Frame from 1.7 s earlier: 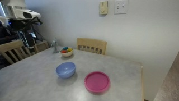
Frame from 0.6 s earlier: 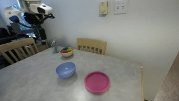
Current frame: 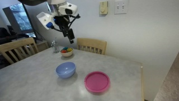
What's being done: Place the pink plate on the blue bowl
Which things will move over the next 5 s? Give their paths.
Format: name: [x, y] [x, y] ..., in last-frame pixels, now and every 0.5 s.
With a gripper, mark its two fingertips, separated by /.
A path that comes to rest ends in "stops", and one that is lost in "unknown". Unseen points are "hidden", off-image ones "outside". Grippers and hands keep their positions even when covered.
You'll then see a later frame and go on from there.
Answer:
pink plate: [97, 82] [97, 82] [97, 82] [97, 82] [97, 82] [97, 82] [97, 82] [97, 82] [98, 82] [99, 83] [102, 82]
gripper: [72, 43]/[66, 37] [78, 46]/[72, 40] [85, 55]/[77, 51] [94, 66]/[85, 62] [96, 74]/[88, 70] [94, 77]/[86, 73] [94, 78]/[85, 73] [92, 80]/[84, 76] [91, 80]/[86, 77] [90, 78]/[89, 78] [95, 77]/[94, 76]

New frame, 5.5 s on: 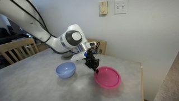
pink plate: [107, 78] [101, 72] [94, 68] [85, 67] [76, 68] [70, 68] [67, 67] [66, 67] stops
gripper: [98, 73]/[97, 73] [92, 68]/[91, 68] [86, 64]/[85, 64] [75, 65]/[74, 65] [67, 65]/[66, 66] [61, 67]/[60, 68] [58, 66]/[57, 67] [57, 66]/[56, 67] [56, 67]/[55, 68] [56, 67]/[52, 70] [54, 62]/[45, 67]

